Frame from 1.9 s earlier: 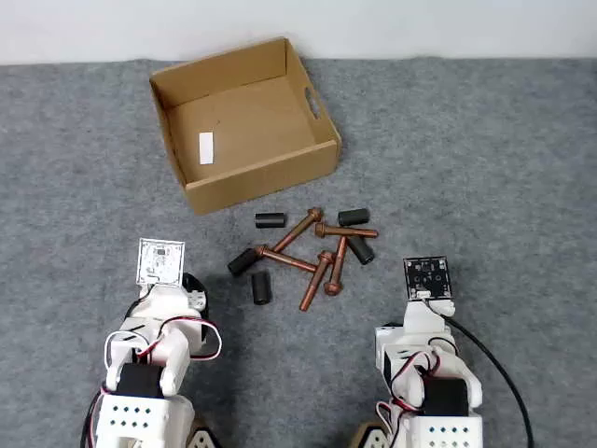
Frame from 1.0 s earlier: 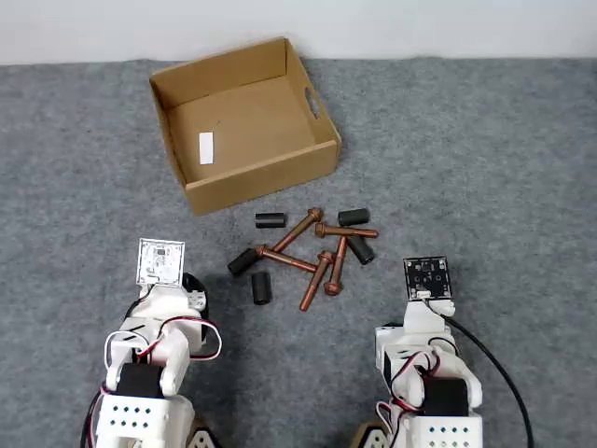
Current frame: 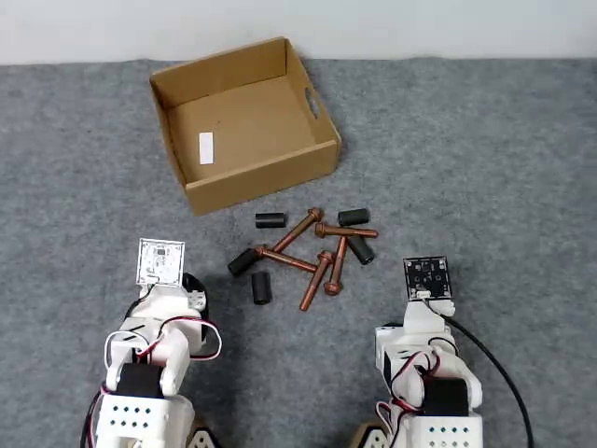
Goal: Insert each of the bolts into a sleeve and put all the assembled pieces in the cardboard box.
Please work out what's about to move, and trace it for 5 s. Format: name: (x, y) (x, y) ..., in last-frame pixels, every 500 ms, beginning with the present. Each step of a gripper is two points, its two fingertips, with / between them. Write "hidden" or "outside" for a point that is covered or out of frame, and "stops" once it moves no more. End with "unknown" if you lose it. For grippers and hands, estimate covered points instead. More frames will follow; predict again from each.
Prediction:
right gripper: (392, 325)/(400, 324) (393, 322)/(401, 321) (394, 319)/(402, 318) (395, 315)/(403, 315) (398, 293)/(409, 292) (388, 252)/(406, 248) (360, 238)/(382, 231) (352, 247)/(376, 238) (350, 252)/(372, 243) (354, 250)/(371, 243) (386, 259)/(403, 255)

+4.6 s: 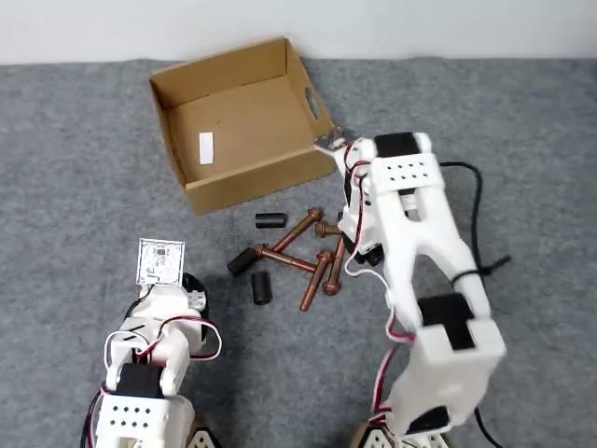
left gripper: (183, 276)/(189, 277) (186, 275)/(192, 277) (189, 274)/(196, 276) (192, 273)/(199, 275) (217, 229)/(226, 233) (268, 200)/(289, 209) (292, 207)/(315, 219) (297, 220)/(317, 231) (309, 216)/(325, 225) (322, 202)/(335, 208) (287, 215)/(302, 219)
right gripper: (354, 250)/(371, 243) (393, 261)/(410, 258) (432, 273)/(450, 274) (471, 284)/(489, 289) (471, 284)/(489, 289) (471, 284)/(489, 289) (471, 284)/(489, 289) (471, 284)/(489, 289) (472, 284)/(490, 290) (475, 290)/(494, 295) (470, 303)/(492, 307)

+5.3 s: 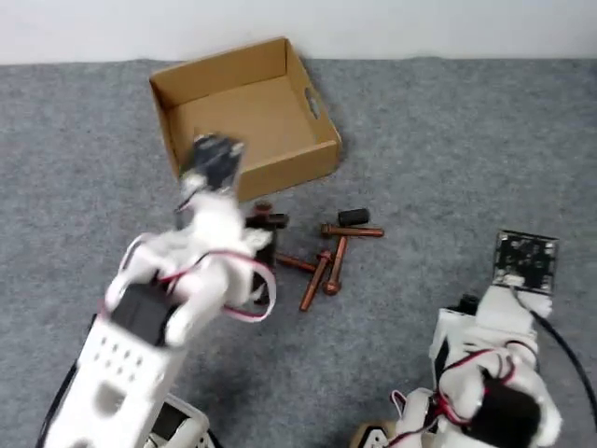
black sleeve: (469, 305) (372, 285) (300, 289) (278, 297) (279, 296) (281, 295) (289, 264) (302, 212) (315, 160) (287, 99) hidden
copper bolt: (261, 229) (228, 235) (235, 245) (254, 253) (265, 265) (277, 283) (289, 260) (302, 209) (315, 159) (287, 99) (286, 147)
left gripper: (255, 219)/(271, 222) (211, 221)/(229, 220) (214, 231)/(235, 229) (234, 240)/(255, 239) (244, 252)/(271, 257) (254, 268)/(289, 282) (239, 273)/(271, 287) (208, 272)/(227, 279) (176, 270)/(184, 272) (178, 282)/(186, 284) (178, 282)/(186, 284)
right gripper: (459, 306)/(479, 310) (362, 290)/(382, 287) (290, 297)/(310, 287) (269, 306)/(287, 294) (270, 305)/(289, 293) (272, 304)/(291, 291) (280, 270)/(300, 259) (291, 215)/(313, 208) (302, 160)/(326, 156) (276, 101)/(298, 98) (277, 151)/(297, 147)

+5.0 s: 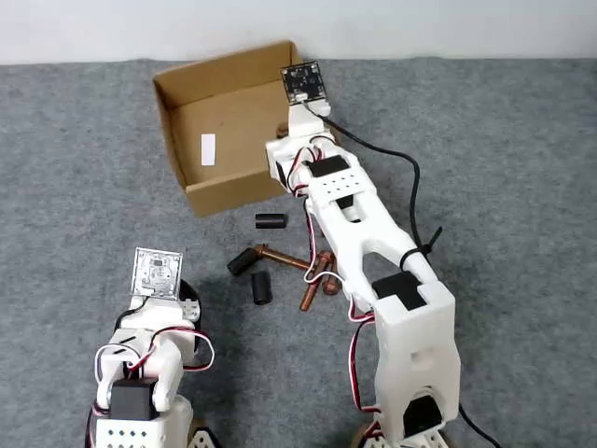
black sleeve: (271, 220) (271, 220) (271, 220) (271, 220) hidden hidden hidden hidden hidden hidden (439, 310)
left gripper: (178, 282)/(186, 284) (178, 282)/(186, 284) (178, 282)/(186, 284) (178, 282)/(186, 284) (178, 282)/(186, 284) (178, 282)/(186, 284) (178, 282)/(186, 284) (178, 284)/(186, 286) (187, 283)/(196, 285) (202, 278)/(213, 281) (216, 273)/(230, 277)
right gripper: (277, 151)/(297, 147) (275, 152)/(298, 146) (275, 169)/(296, 159) (273, 201)/(289, 186) (269, 221)/(283, 201) (267, 230)/(277, 212) (262, 210)/(270, 195) (291, 159)/(305, 149) (337, 171)/(355, 166) (379, 234)/(398, 233) (421, 296)/(441, 301)

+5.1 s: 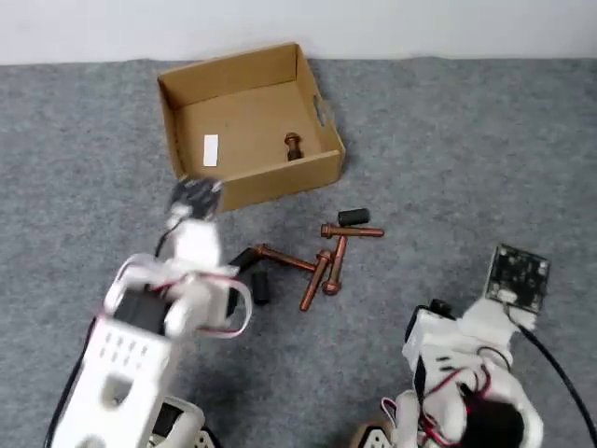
black sleeve: (439, 310) (440, 308) (440, 306) (440, 306) (440, 306) (440, 306) (408, 308) (362, 316) (328, 328) (304, 324) (295, 314)
copper bolt: (316, 280) (316, 280) (316, 280) (318, 278) (316, 276) (327, 255) hidden hidden (269, 251) (274, 255) (287, 260)
left gripper: (219, 272)/(233, 276) (264, 262)/(282, 270) (301, 255)/(323, 265) (309, 256)/(330, 266) (315, 258)/(331, 266) (328, 239)/(340, 245) (321, 224)/(336, 230) (290, 227)/(308, 233) (259, 234)/(280, 240) (261, 233)/(283, 239) (270, 237)/(293, 244)
right gripper: (429, 309)/(450, 315) (430, 307)/(450, 313) (430, 305)/(451, 312) (430, 305)/(451, 312) (430, 305)/(451, 312) (430, 305)/(451, 312) (397, 308)/(419, 310) (350, 319)/(373, 315) (317, 335)/(339, 326) (294, 332)/(314, 320) (285, 322)/(306, 309)

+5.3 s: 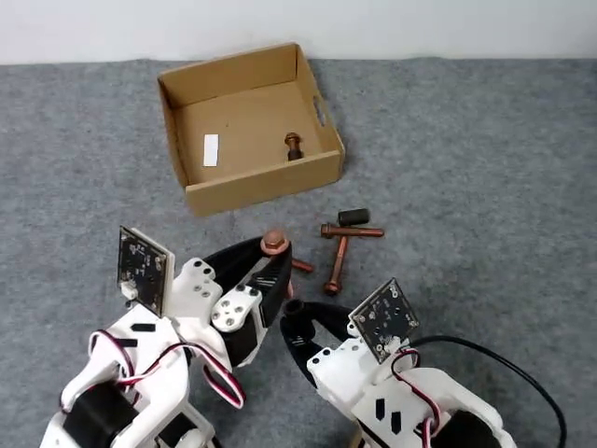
black sleeve: (295, 314) (293, 311) (294, 316) (294, 322) (311, 310) (327, 268) (313, 193) (317, 114) hidden hidden hidden
copper bolt: (283, 263) (282, 271) (285, 290) (288, 311) (311, 306) (327, 266) (313, 192) (316, 117) (312, 132) hidden hidden
left gripper: (264, 242)/(287, 246) (263, 250)/(287, 256) (267, 276)/(290, 283) (264, 300)/(298, 313) (236, 289)/(272, 307) (190, 280)/(202, 282) (184, 297)/(193, 299) stops
right gripper: (285, 322)/(305, 309) (283, 319)/(303, 305) (284, 323)/(304, 307) (285, 329)/(305, 311) (300, 313)/(323, 300) (313, 267)/(339, 259) (299, 192)/(325, 188) (303, 118)/(327, 115) (304, 136)/(325, 132) (307, 138)/(331, 132) (309, 138)/(334, 133)

